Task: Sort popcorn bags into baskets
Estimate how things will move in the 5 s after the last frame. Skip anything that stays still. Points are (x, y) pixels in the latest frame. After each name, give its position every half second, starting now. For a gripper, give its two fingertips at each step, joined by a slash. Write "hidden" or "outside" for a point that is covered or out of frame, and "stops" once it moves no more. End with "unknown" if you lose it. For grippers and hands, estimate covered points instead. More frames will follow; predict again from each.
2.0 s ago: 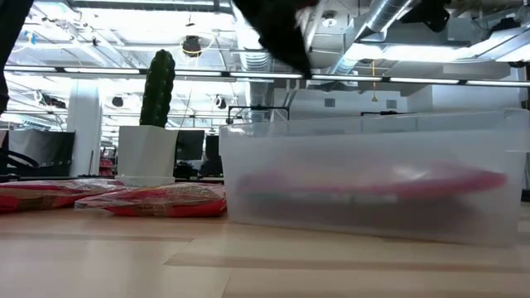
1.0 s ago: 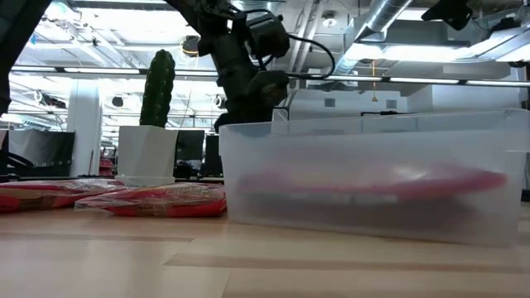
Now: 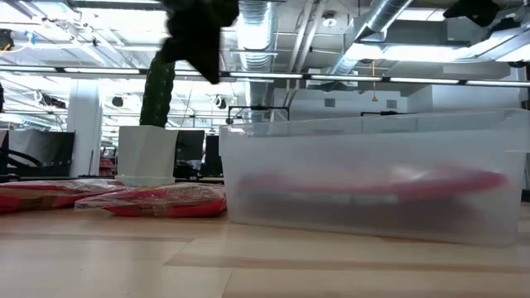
red popcorn bag: (51, 195) (51, 195) (50, 197) (44, 200) (47, 170) (152, 101) (208, 72) (245, 54) (283, 42) (321, 57) (349, 87)
robot's left gripper: (220, 84)/(220, 84) (81, 132)/(74, 119) (54, 184)/(11, 191) (20, 226)/outside (35, 195)/(35, 195) (193, 93)/(193, 93) (281, 44)/(281, 44) (301, 28)/(301, 28) (311, 16)/(311, 16) (352, 28)/(352, 28) (379, 63)/(379, 63)

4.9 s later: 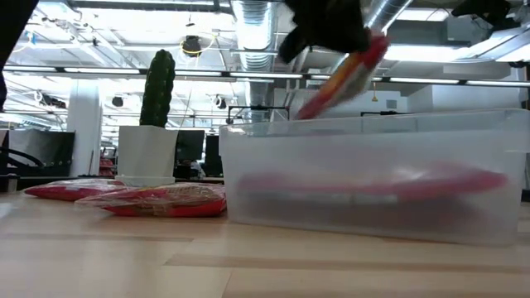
red popcorn bag: (346, 79) (363, 118) (359, 160) (358, 169) stops
robot's left gripper: (374, 53)/(374, 53) (385, 105)/(386, 105) (369, 114)/(388, 103) (303, 35)/(313, 20) (212, 105)/(221, 98) (198, 177)/(202, 176) (165, 207)/(162, 212) (157, 211)/(157, 211) (188, 160)/(188, 160) (207, 114)/(208, 113) (123, 151)/(144, 144)

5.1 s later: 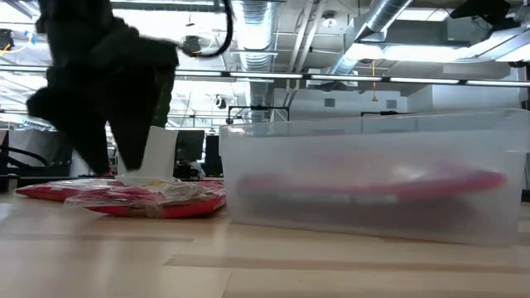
red popcorn bag: (152, 199) (162, 200) (165, 193) (170, 170) (197, 119) (257, 59) (300, 74) (343, 88) (357, 113) (357, 143) (356, 166)
robot's left gripper: (113, 176)/(139, 169) (113, 221)/(149, 207) (132, 223)/(134, 222) (147, 180)/(147, 180) (175, 107)/(175, 107) (240, 25)/(240, 24) (295, 9)/(295, 9) (335, 38)/(334, 38) (342, 52)/(342, 52) (344, 93)/(342, 79) (249, 64)/(247, 49)

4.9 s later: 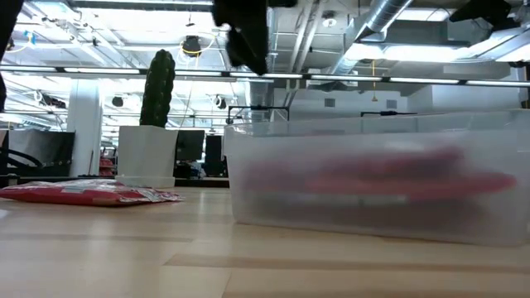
red popcorn bag: (86, 193) (86, 193) (86, 193) (86, 193) (85, 191) (85, 189) (171, 112) (279, 70) (350, 117) (356, 156) (356, 159)
robot's left gripper: (273, 75)/(271, 59) (163, 107)/(160, 97) (148, 143)/(139, 136) (119, 180)/(101, 177) (89, 204)/(73, 207) (96, 194)/(95, 194) (190, 103)/(190, 103) (284, 42)/(284, 42) (359, 111)/(359, 111) (371, 113)/(376, 108) (236, 80)/(243, 77)

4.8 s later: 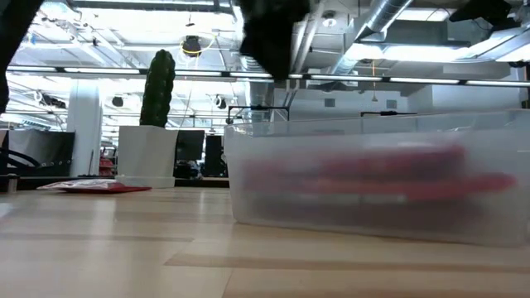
red popcorn bag: (95, 186) (95, 186) (95, 186) (107, 187) (137, 180) (170, 163) (195, 160) (195, 192) (196, 192) (204, 193) (220, 193)
robot's left gripper: (289, 82)/(295, 77) (155, 111)/(166, 111) (117, 157)/(129, 158) (92, 189)/(116, 190) (115, 199)/(117, 199) (165, 183)/(165, 183) (214, 128)/(214, 128) (212, 119)/(216, 116) (168, 155)/(193, 149) (172, 214)/(197, 214) (194, 212)/(195, 211)

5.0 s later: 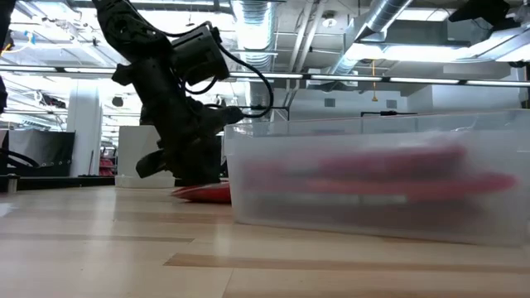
red popcorn bag: (220, 193) (229, 166) (264, 94) (306, 44) (338, 30) (359, 50) (357, 97) (355, 116) (361, 135) stops
robot's left gripper: (194, 212)/(195, 211) (219, 165)/(219, 165) (251, 93)/(251, 93) (298, 2)/(298, 2) outside (338, 43)/(338, 43) (339, 74)/(336, 73) (346, 70)/(343, 69) (376, 35)/(377, 22) outside outside
robot's right gripper: outside/(451, 22) outside/(451, 22) outside/(451, 22) outside/(451, 22) outside/(451, 22) outside/(452, 22) outside/(453, 23) outside/(454, 23) outside/(450, 20) outside outside

